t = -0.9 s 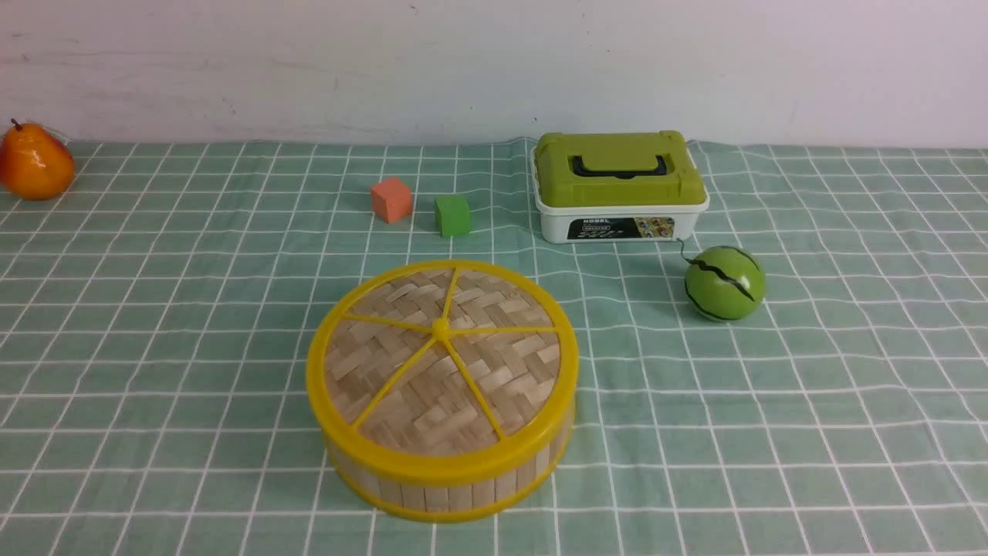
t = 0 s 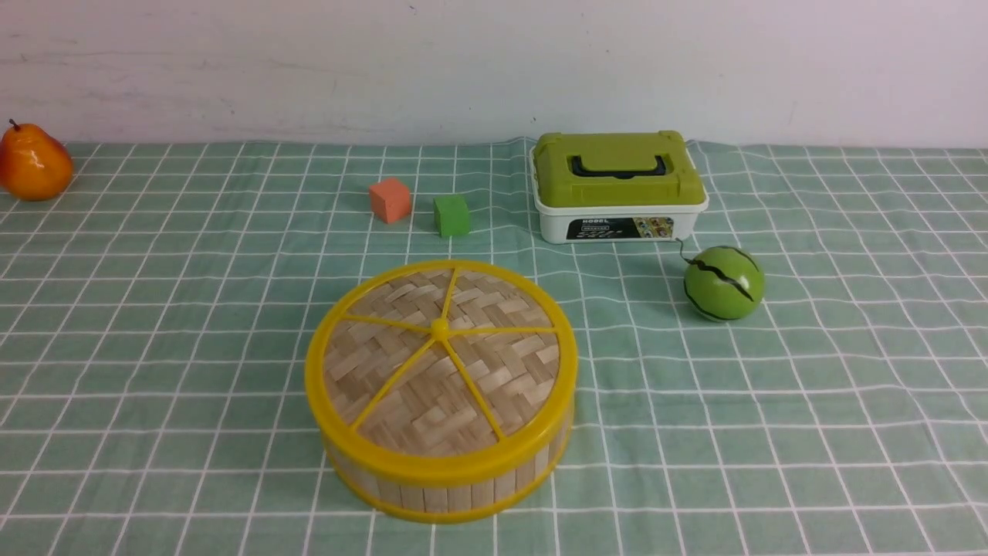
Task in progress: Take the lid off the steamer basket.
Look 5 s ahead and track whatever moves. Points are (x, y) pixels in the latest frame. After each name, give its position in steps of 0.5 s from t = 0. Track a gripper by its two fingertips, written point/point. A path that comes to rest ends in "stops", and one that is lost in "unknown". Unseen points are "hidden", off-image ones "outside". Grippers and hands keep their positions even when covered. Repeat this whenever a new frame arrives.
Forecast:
yellow-rimmed woven steamer lid: (442, 368) (442, 368) (442, 368) (442, 368) (442, 368) (442, 368) (442, 368) (442, 368) (451, 338) (534, 249) (750, 404)
robot's right gripper: outside outside outside outside outside (941, 358)/(942, 358) (563, 279)/(568, 275) (416, 325)/(460, 288) (430, 331)/(440, 322) (567, 137)/(578, 129) (803, 375)/(815, 371)

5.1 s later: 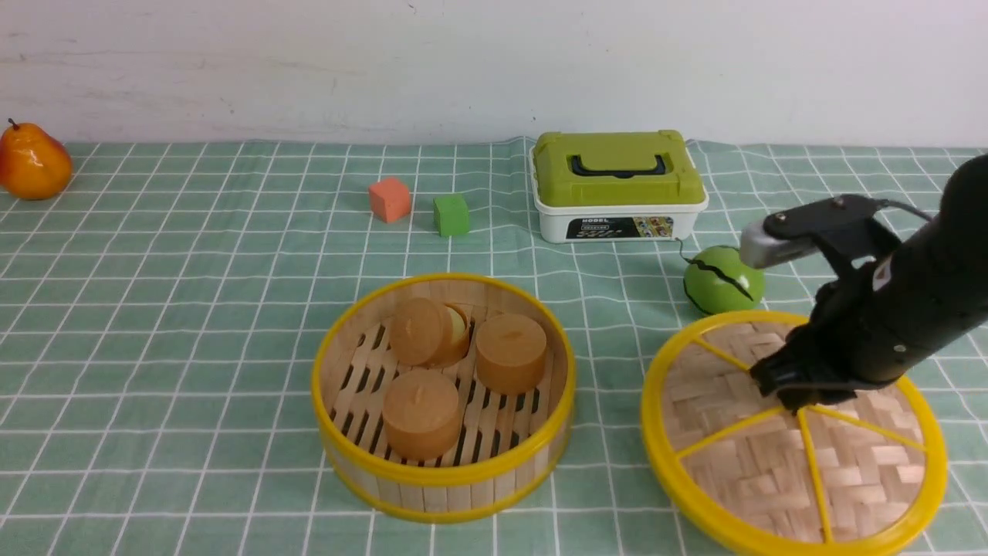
yellow-rimmed woven steamer lid: (793, 436) (750, 445) stops
robot's right gripper: (785, 393)/(796, 389) (738, 398)/(764, 390) (910, 244)/(933, 236) outside outside outside outside stops

